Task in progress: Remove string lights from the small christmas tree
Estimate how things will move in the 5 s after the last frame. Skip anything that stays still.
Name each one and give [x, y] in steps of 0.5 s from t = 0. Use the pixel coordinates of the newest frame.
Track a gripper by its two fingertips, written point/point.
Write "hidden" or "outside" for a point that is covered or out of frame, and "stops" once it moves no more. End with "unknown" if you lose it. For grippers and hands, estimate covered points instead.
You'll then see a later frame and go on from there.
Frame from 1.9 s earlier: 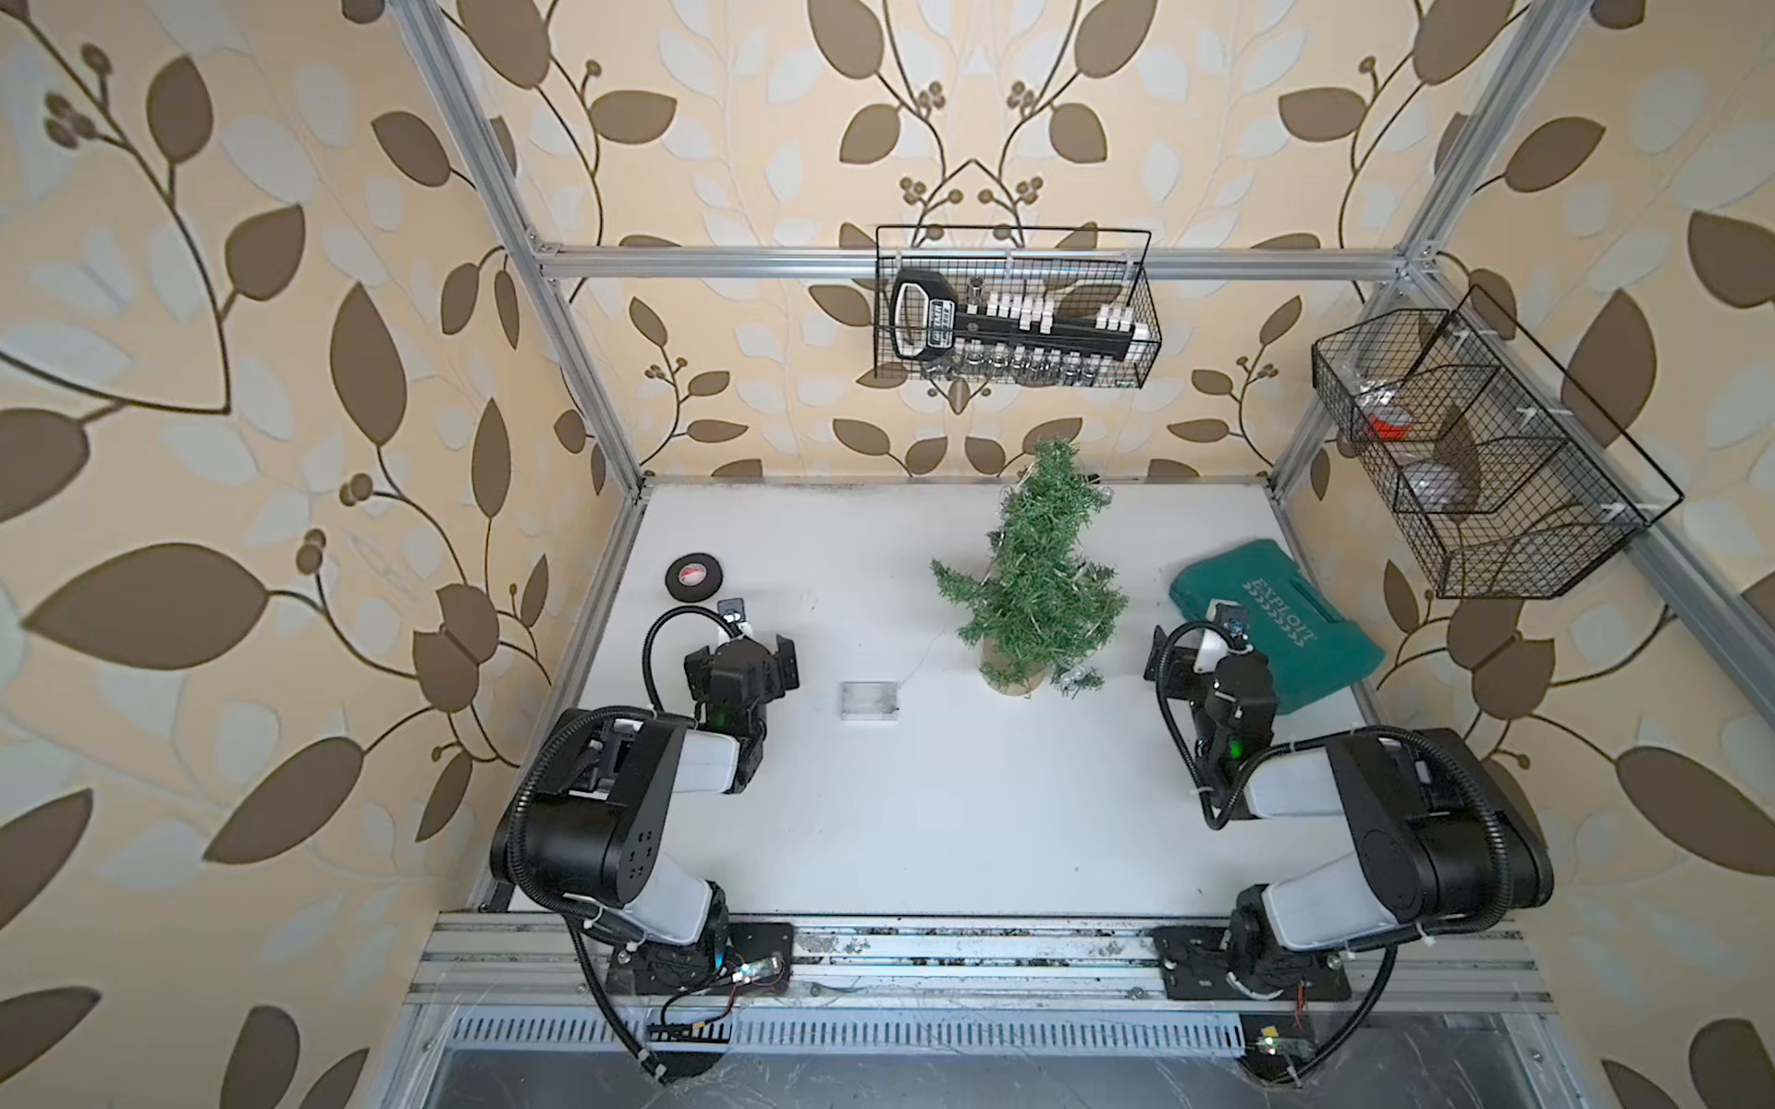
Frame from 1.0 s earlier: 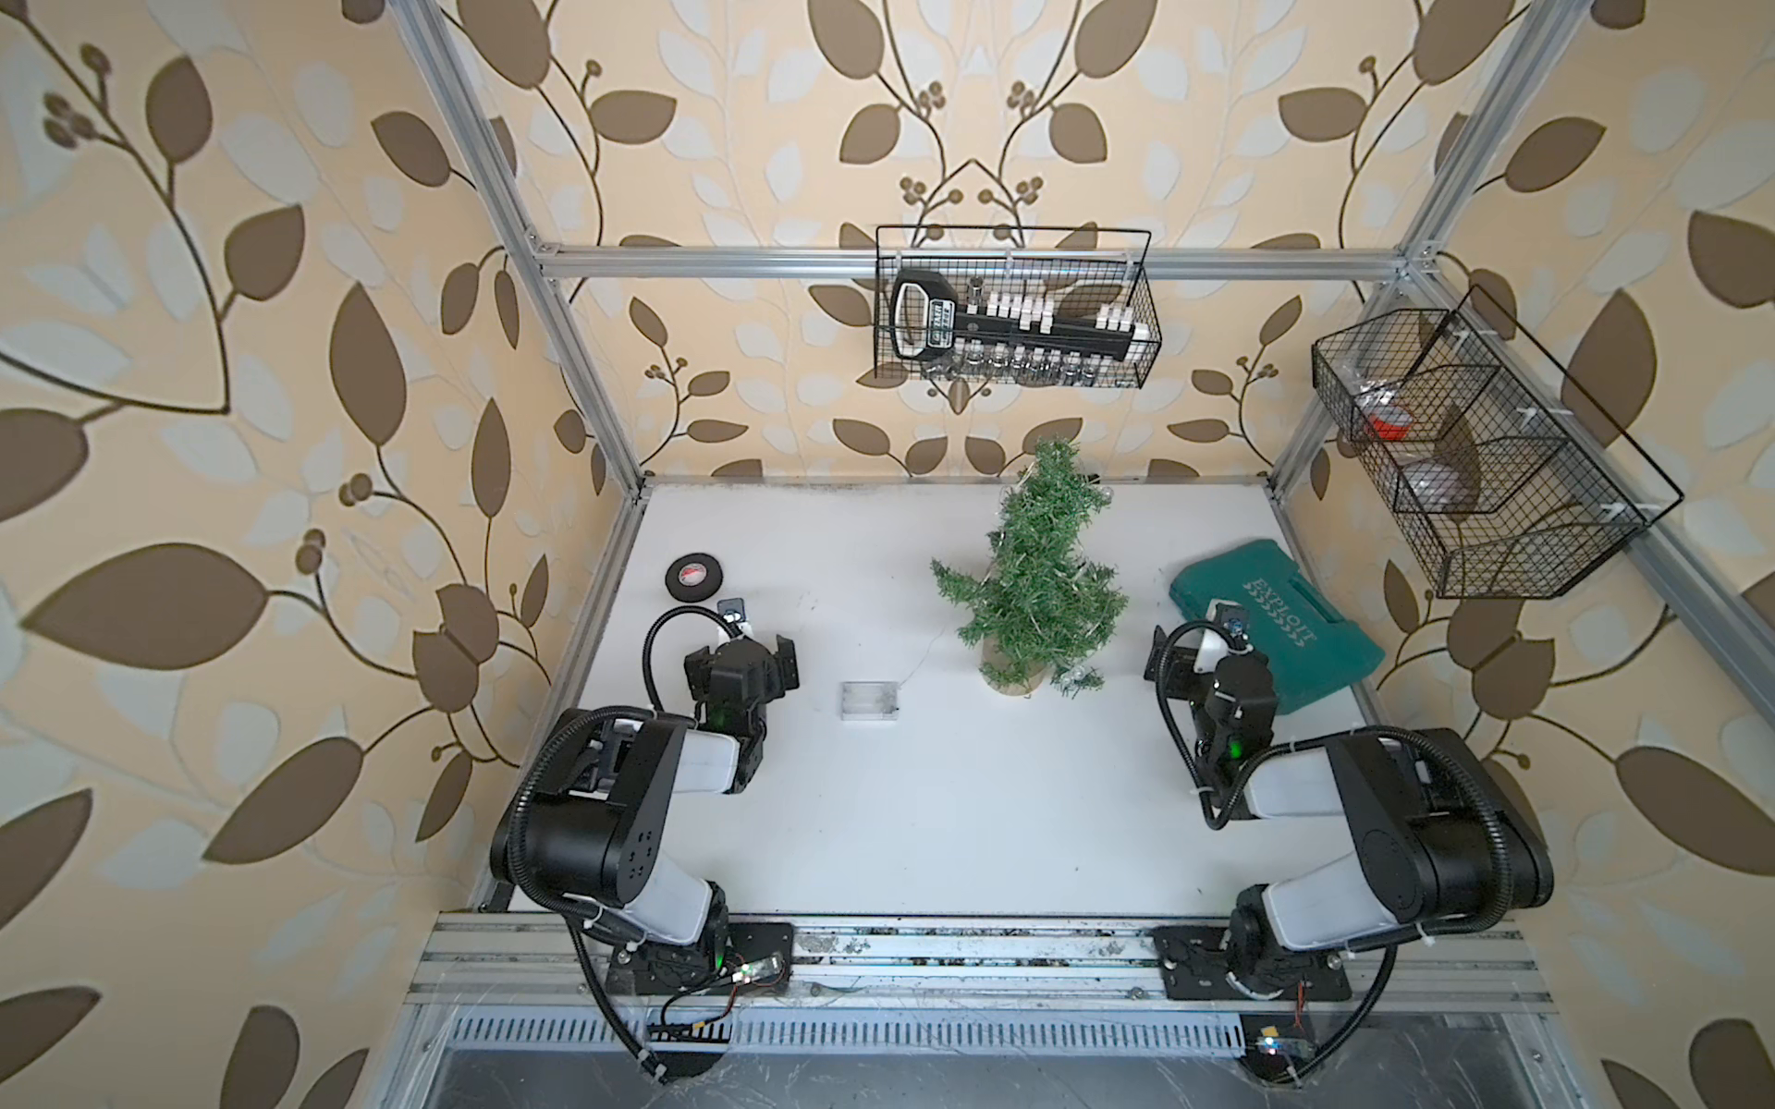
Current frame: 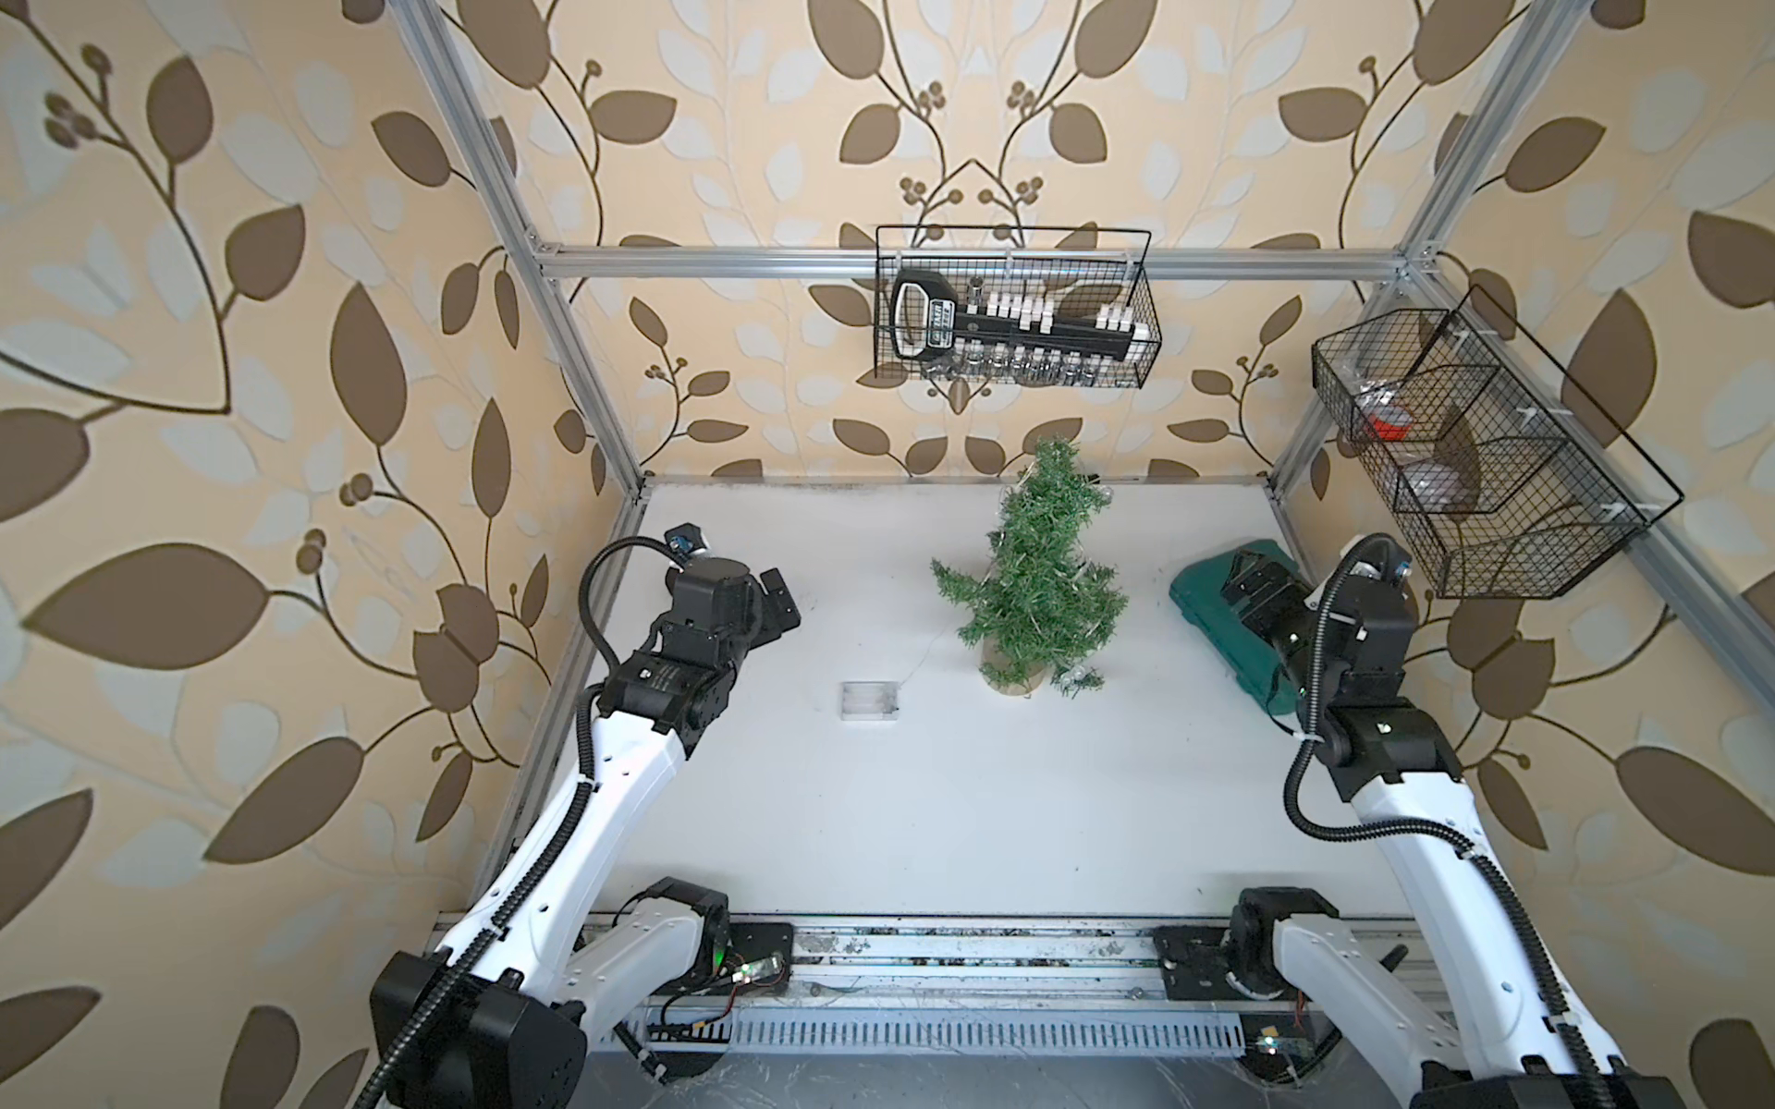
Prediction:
robot's left gripper: [706, 612]/[778, 584] [717, 726]/[773, 675] [766, 765]/[836, 737] [776, 750]/[845, 727] [783, 743]/[853, 722] [786, 741]/[855, 721] [788, 742]/[856, 721] [788, 744]/[857, 724] [797, 705]/[866, 688] [799, 638]/[866, 624] [813, 557]/[882, 538]
robot's right gripper: [1240, 556]/[1298, 602] [1202, 674]/[1231, 693] [1160, 713]/[1171, 722] [1076, 720]/[1092, 722] [1081, 677]/[1100, 679] [1077, 665]/[1095, 666] [1077, 664]/[1083, 664] [1100, 663]/[1102, 663] [1180, 574]/[1182, 575] [1164, 373]/[1166, 374] [1059, 257]/[1060, 258]

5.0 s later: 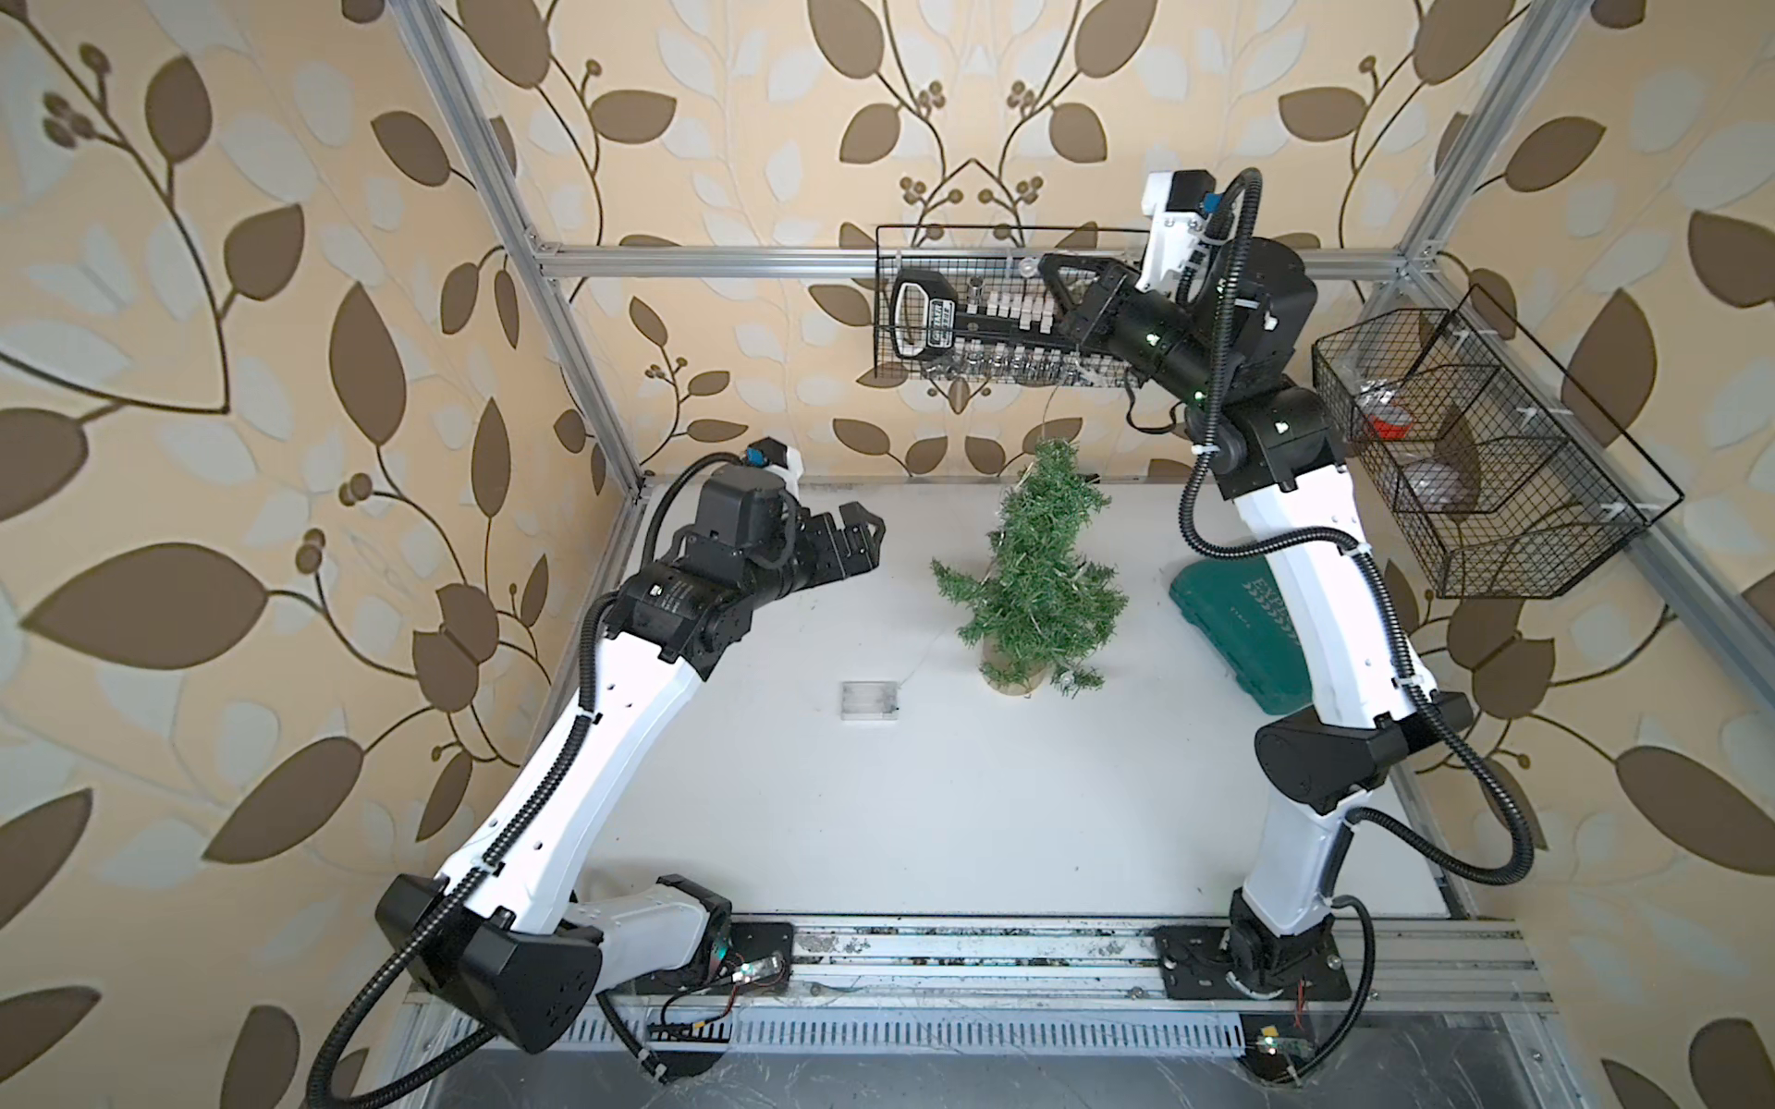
star string lights: [1023, 543] [1016, 546] [1015, 543] [1015, 543] [1015, 541] [1006, 536] [978, 543] [939, 568] [920, 588] [900, 588] [891, 612]
robot's left gripper: [816, 548]/[885, 529] [921, 458]/[977, 448] [962, 439]/[1013, 433] [995, 423]/[1023, 419] [1011, 368]/[1012, 368] [968, 352]/[970, 352] [885, 320]/[887, 320] [826, 408]/[828, 408] [803, 501]/[805, 500] [742, 462]/[744, 461] [771, 544]/[773, 543]
robot's right gripper: [1045, 260]/[1047, 261] [957, 347]/[958, 348] [964, 327]/[965, 327] [976, 320]/[977, 320] [1028, 326]/[1029, 327] [1054, 341]/[1055, 341] [1054, 375]/[1055, 375] [1082, 385]/[1096, 388] [1112, 516]/[1131, 519] [1113, 617]/[1131, 621] [955, 692]/[987, 695]

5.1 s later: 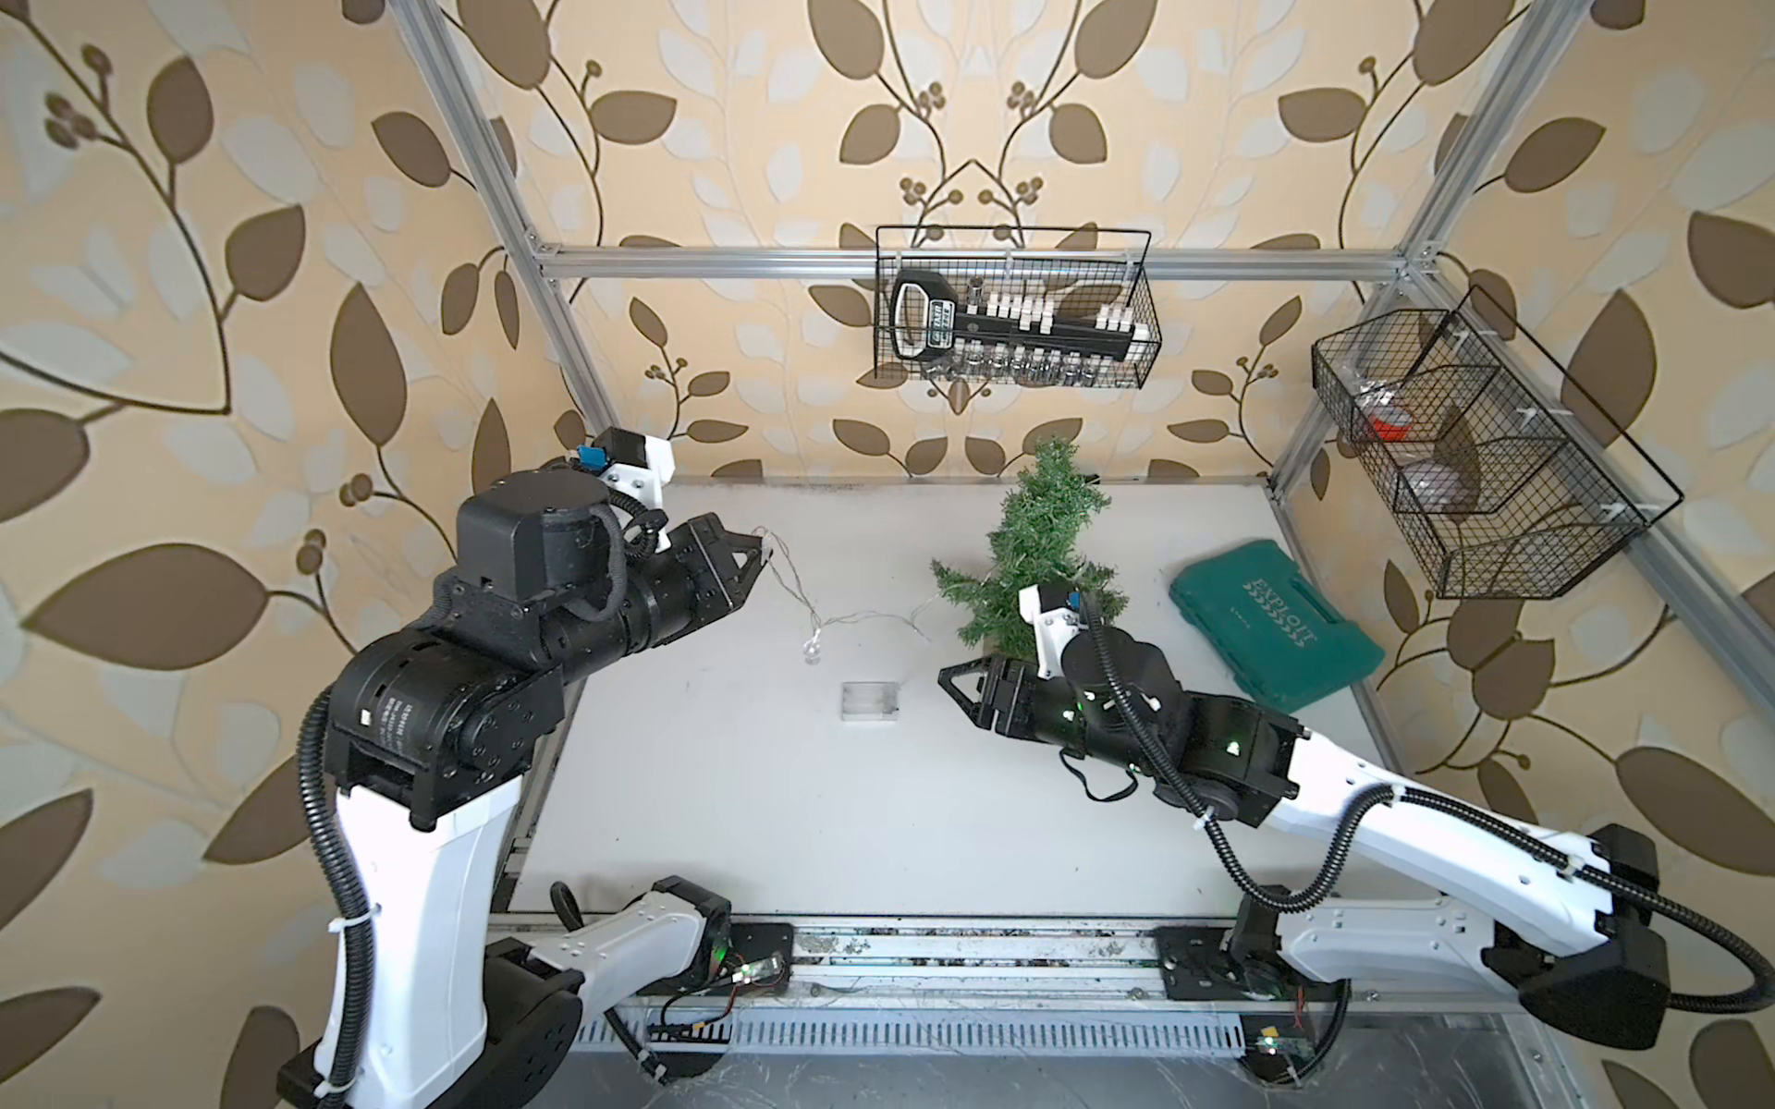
star string lights: [890, 621] [885, 627] [882, 624] [883, 624] [887, 626] [885, 620] [893, 608] [957, 591] [1006, 567] [1015, 530] [973, 499]
robot's left gripper: [769, 548]/[771, 547] [763, 578]/[764, 577] [767, 578]/[768, 577] [765, 572]/[767, 572] [764, 571]/[766, 570] [764, 575]/[766, 574] [778, 559]/[780, 558] [830, 528]/[832, 527] [888, 511]/[890, 510] [903, 444]/[904, 443] [868, 400]/[869, 399]
robot's right gripper: [942, 676]/[977, 685] [897, 614]/[935, 632] [878, 595]/[914, 617] [906, 600]/[910, 602] [913, 592]/[948, 614] [876, 587]/[908, 606] [917, 576]/[918, 577] [1036, 544]/[1038, 544] [1192, 488]/[1193, 489] [1124, 353]/[1125, 354] [1013, 286]/[1014, 287]

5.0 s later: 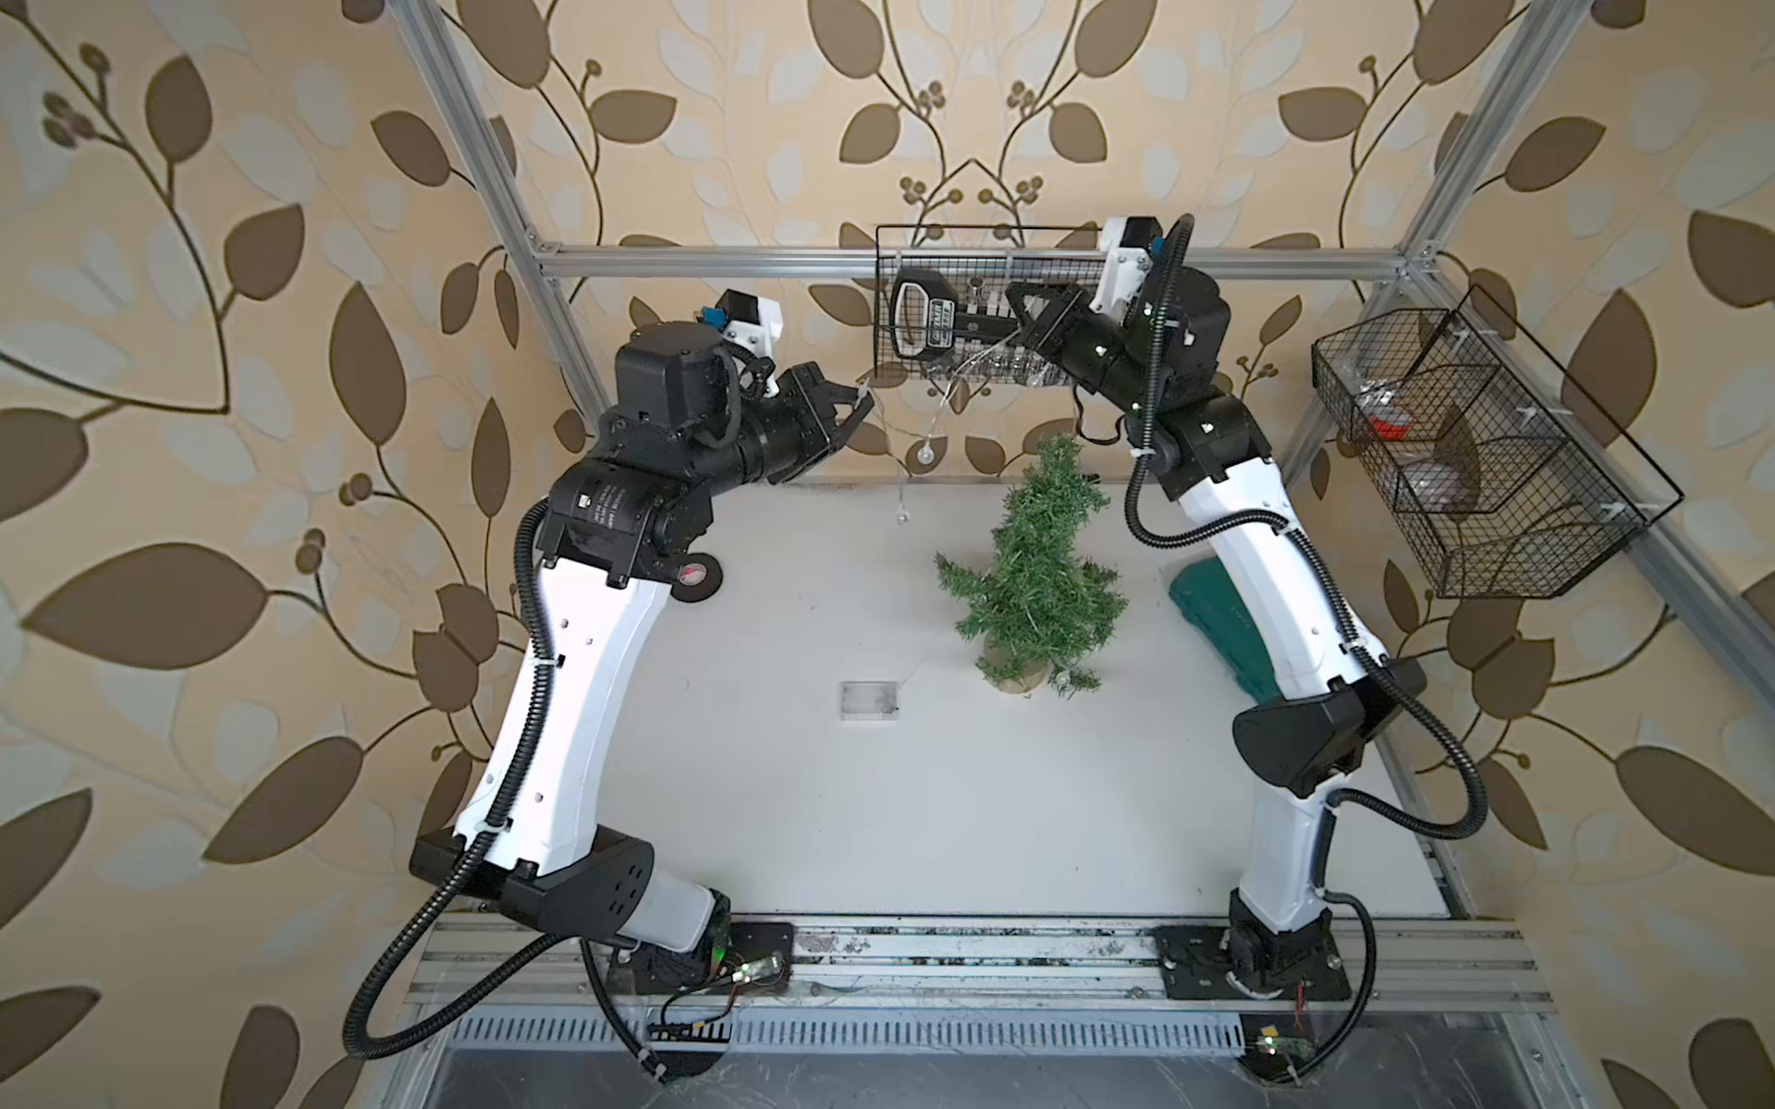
star string lights: [973, 499] [960, 503] [960, 509] [962, 515] [965, 518] [970, 518] [972, 526] [966, 540] [969, 562] stops
robot's left gripper: [868, 400]/[869, 399] [870, 449]/[871, 448] [973, 451]/[986, 449] [989, 445]/[1005, 444] [995, 417]/[1008, 417] [1017, 425]/[1031, 426] [1014, 438]/[1015, 438] [993, 437]/[994, 438] [1024, 470]/[1025, 470] [995, 456]/[999, 457] [987, 429]/[1002, 434]
robot's right gripper: [1013, 286]/[1014, 287] [911, 316]/[911, 317] [919, 314]/[920, 315] [922, 320]/[923, 321] [923, 328]/[923, 328] [936, 325]/[936, 326] [974, 324]/[975, 324] [1008, 306]/[1008, 307] [968, 318]/[968, 319] [987, 323]/[988, 325] [989, 321]/[990, 322]

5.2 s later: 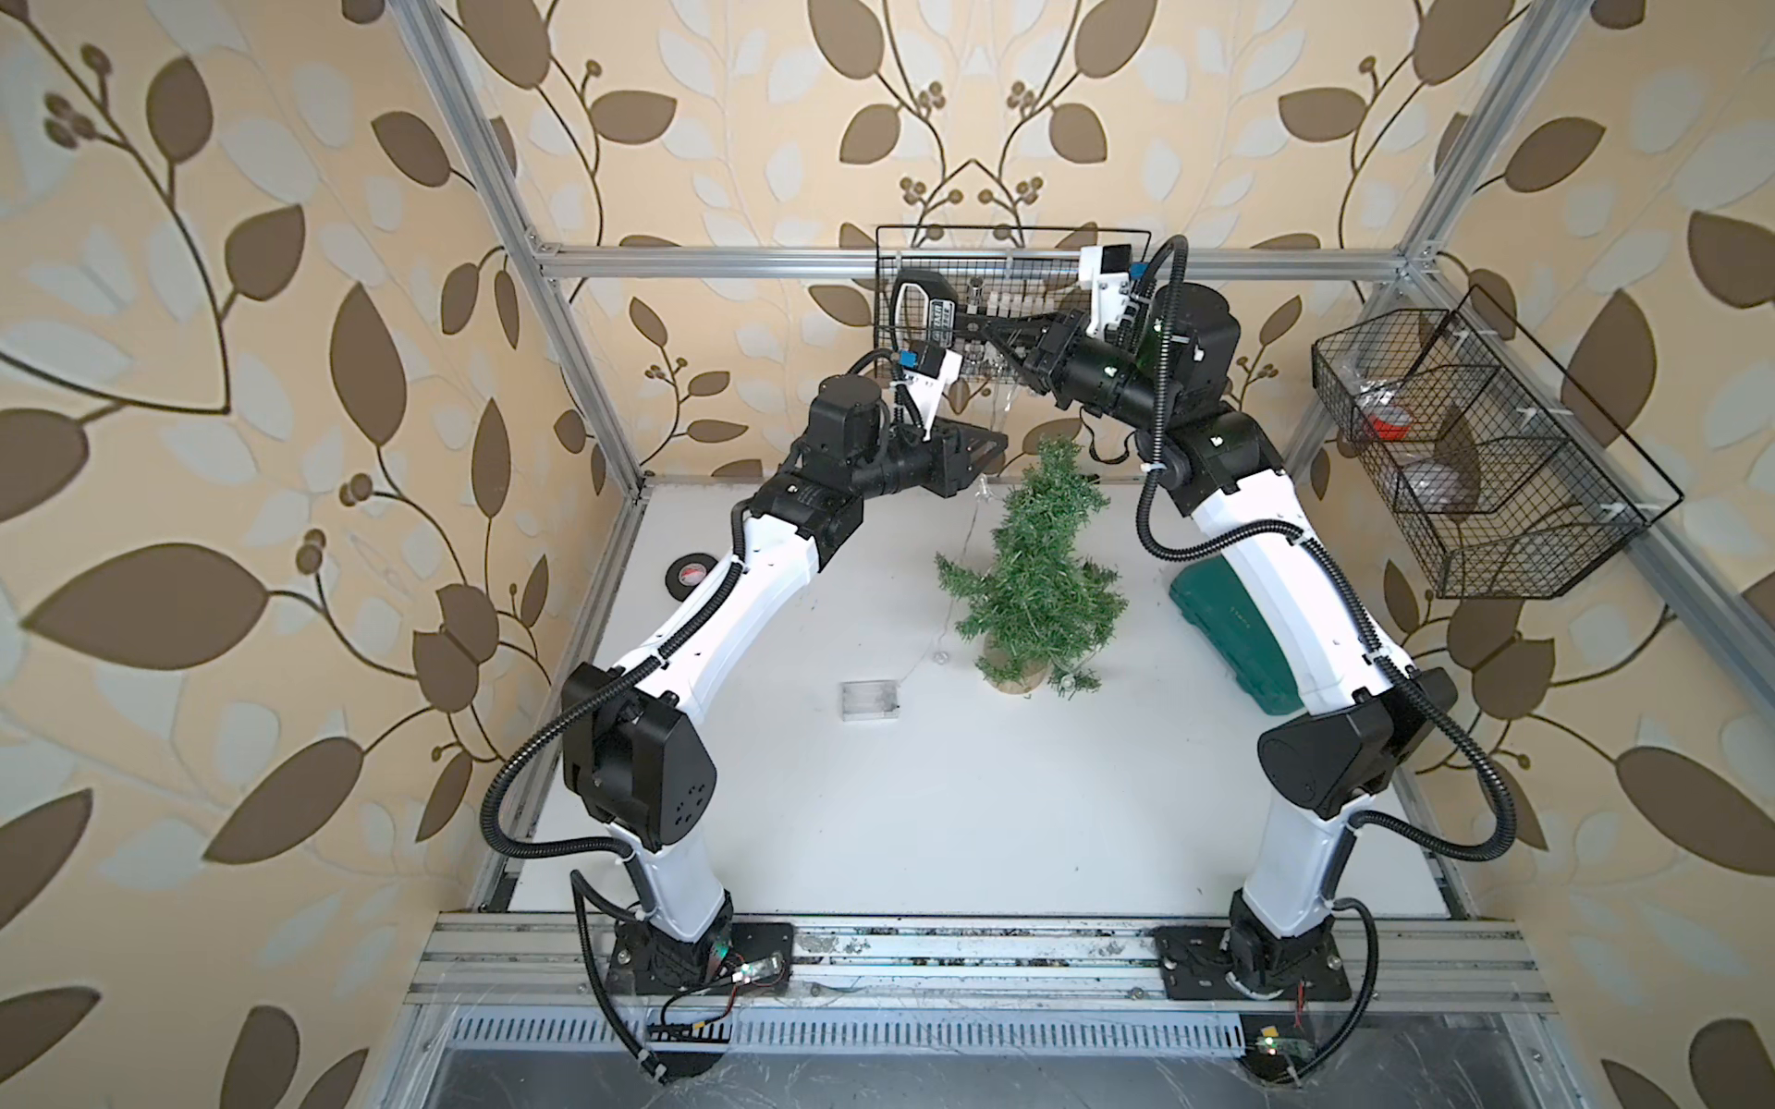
star string lights: [968, 560] [954, 554] [941, 558] [935, 600] [928, 643] [936, 649] [934, 649] [936, 649] [943, 647] [949, 649] [1004, 652]
robot's left gripper: [991, 434]/[1008, 440] [997, 417]/[999, 417] [939, 408]/[940, 408] [862, 446]/[864, 446] [923, 577]/[925, 577] [958, 586]/[959, 586] [955, 582]/[956, 582] [956, 581]/[957, 581] [956, 580]/[958, 580] [955, 580]/[957, 580] [1006, 579]/[1008, 579]
robot's right gripper: [988, 324]/[989, 325] [994, 321]/[999, 330] [1105, 331]/[1116, 354] [1152, 489]/[1169, 512] [1100, 613]/[1119, 628] [983, 672]/[1011, 689] [939, 642]/[968, 661] [930, 652]/[953, 667] [944, 659]/[945, 660] [981, 655]/[982, 656] [1160, 633]/[1162, 634]

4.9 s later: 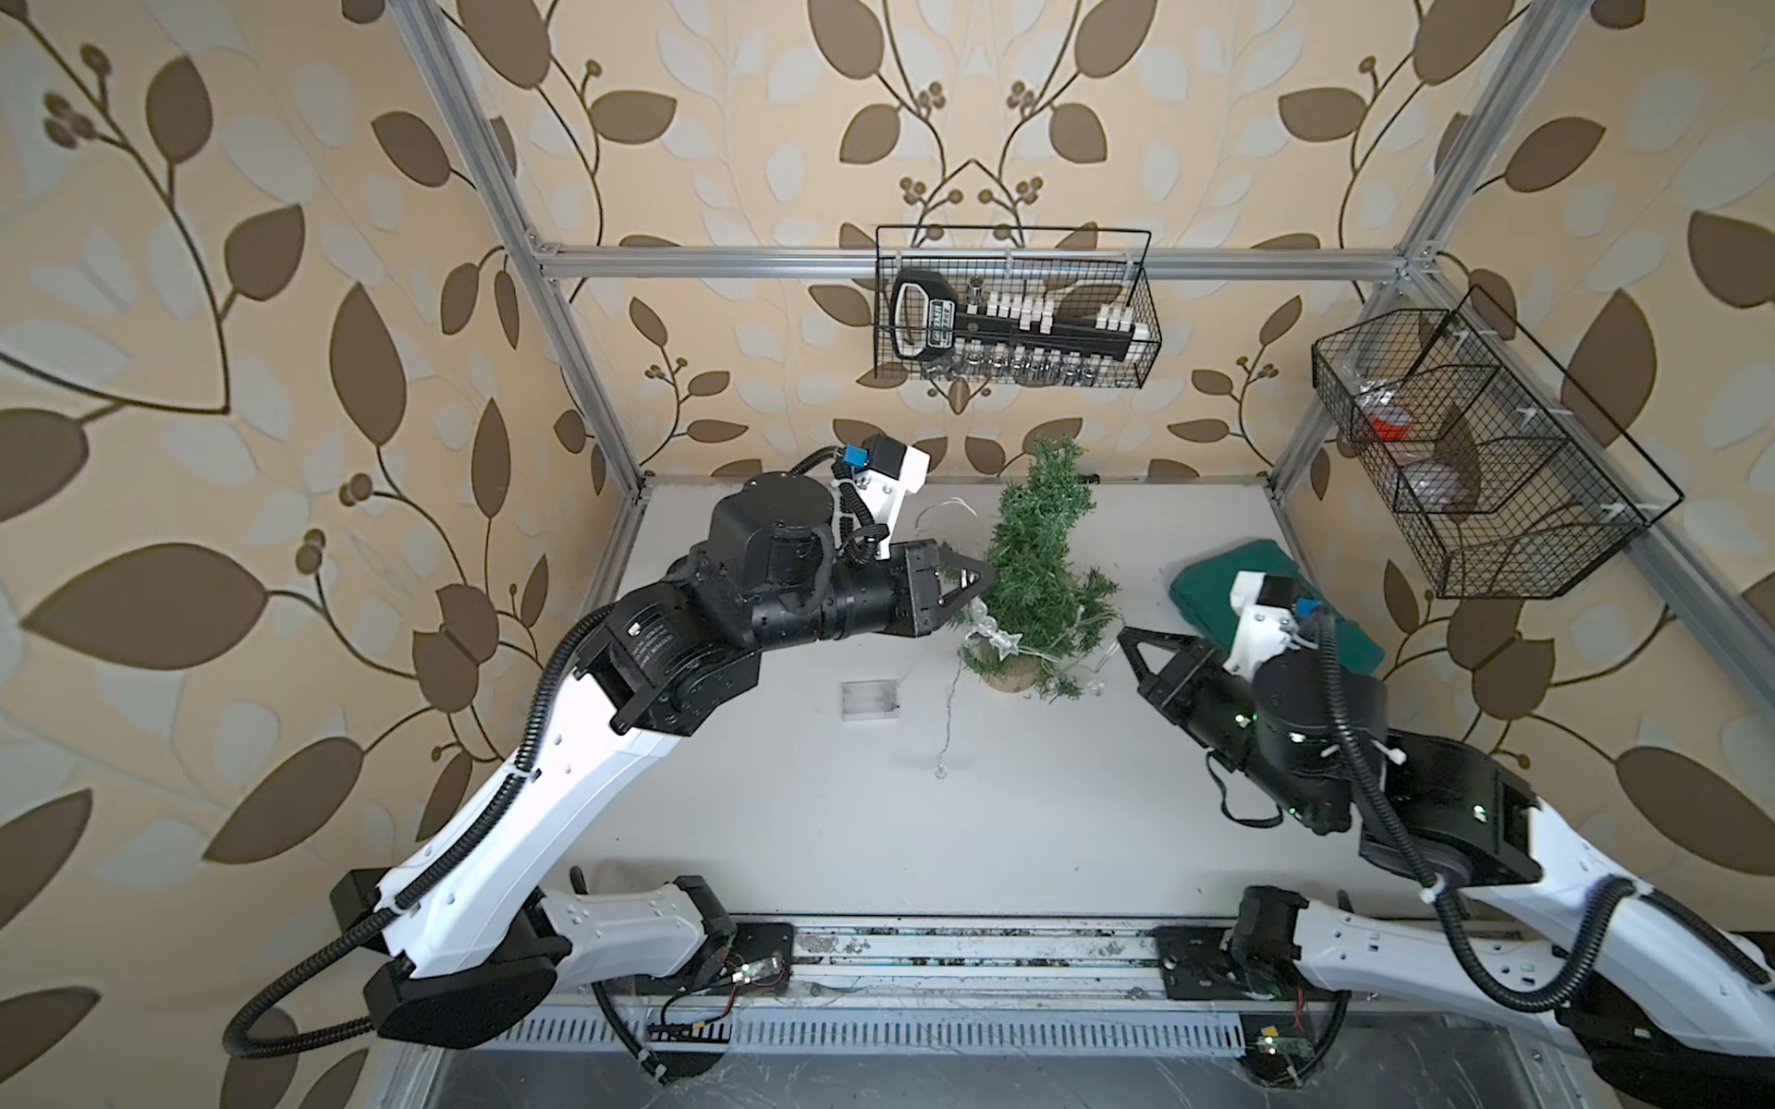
star string lights: [985, 646] [1040, 674] [1015, 699] [982, 717] [984, 713] [1003, 703] [1048, 688] [1066, 637] [1046, 574] [982, 515] [929, 499]
robot's left gripper: [991, 575]/[993, 575] [1052, 603]/[1053, 603] [1036, 642]/[1038, 643] [1014, 665]/[1016, 665] [1010, 662]/[1012, 663] [1011, 661]/[1013, 661] [1048, 634]/[1050, 635] [1087, 598]/[1088, 598] [1046, 492]/[1047, 492] [965, 420]/[966, 419] [887, 378]/[888, 377]
robot's right gripper: [1120, 635]/[1121, 636] [1236, 658]/[1237, 659] [1091, 733]/[1096, 735] [1047, 695]/[1081, 707] [1034, 666]/[1053, 673] [1044, 692]/[1058, 697] [1161, 669]/[1162, 670] [1245, 540]/[1246, 542] [1202, 364]/[1203, 366] [1060, 306]/[1061, 307] [980, 301]/[981, 302]

